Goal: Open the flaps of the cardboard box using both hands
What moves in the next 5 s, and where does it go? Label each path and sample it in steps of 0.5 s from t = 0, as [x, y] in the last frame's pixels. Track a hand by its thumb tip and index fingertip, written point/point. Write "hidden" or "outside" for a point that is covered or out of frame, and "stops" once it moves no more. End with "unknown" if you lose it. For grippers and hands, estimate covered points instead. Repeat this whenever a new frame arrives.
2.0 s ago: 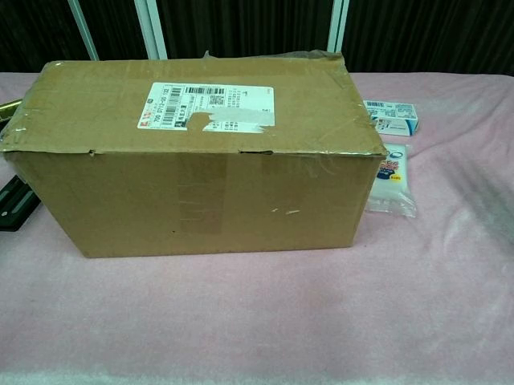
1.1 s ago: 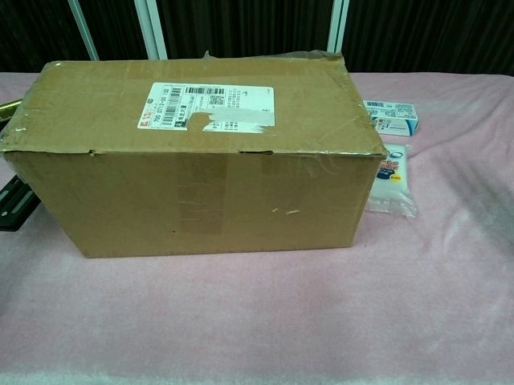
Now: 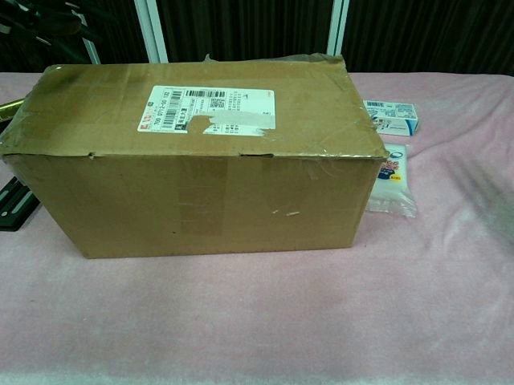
brown cardboard box: [201, 154] [201, 155] [201, 156] [201, 154] [202, 156] [207, 160] [215, 167] [219, 169] [219, 175] [218, 184] [217, 185]
left robot hand: [87, 63]/[102, 40] [88, 64]/[103, 42] [92, 70]/[105, 47] [80, 64]/[104, 51] [96, 43]/[127, 27] outside outside outside outside outside outside

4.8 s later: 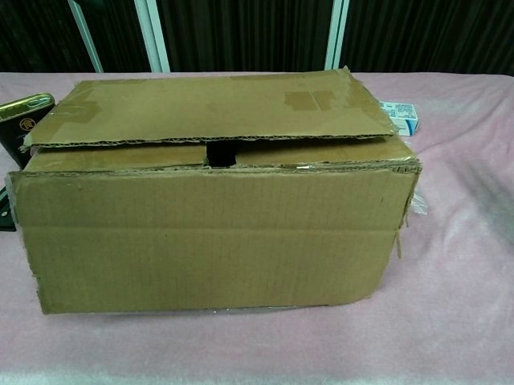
right robot hand: outside outside outside [393, 94]/[394, 0] [353, 127]/[343, 3] [335, 148]/[326, 26] [328, 104]/[323, 18] [324, 50]/[321, 0] outside outside outside

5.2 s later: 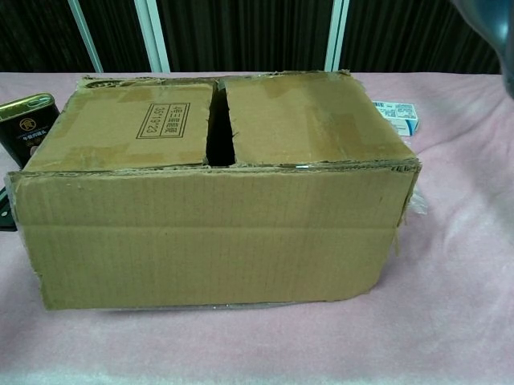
left robot hand: outside outside outside [91, 22]/[143, 48] [172, 60]/[189, 96] [209, 79]/[211, 118] [217, 79]/[213, 123] [218, 57]/[203, 97] [213, 30]/[188, 59] [199, 8]/[168, 27] outside

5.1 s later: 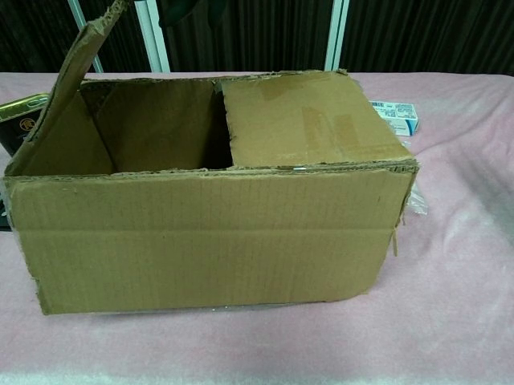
right robot hand: outside outside outside outside outside outside outside outside outside [213, 40]/[172, 53] [208, 104]/[187, 124]

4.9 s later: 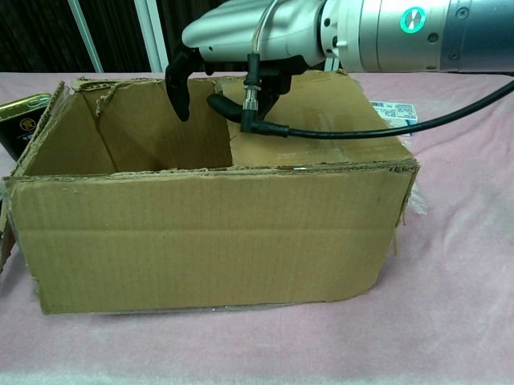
right robot hand: [209, 99]/[184, 120] [202, 122]/[199, 144] [226, 125]/[230, 143] [240, 106]/[242, 121] [237, 75]/[243, 87] [255, 26]/[263, 40] [275, 6]/[279, 22] outside outside outside outside

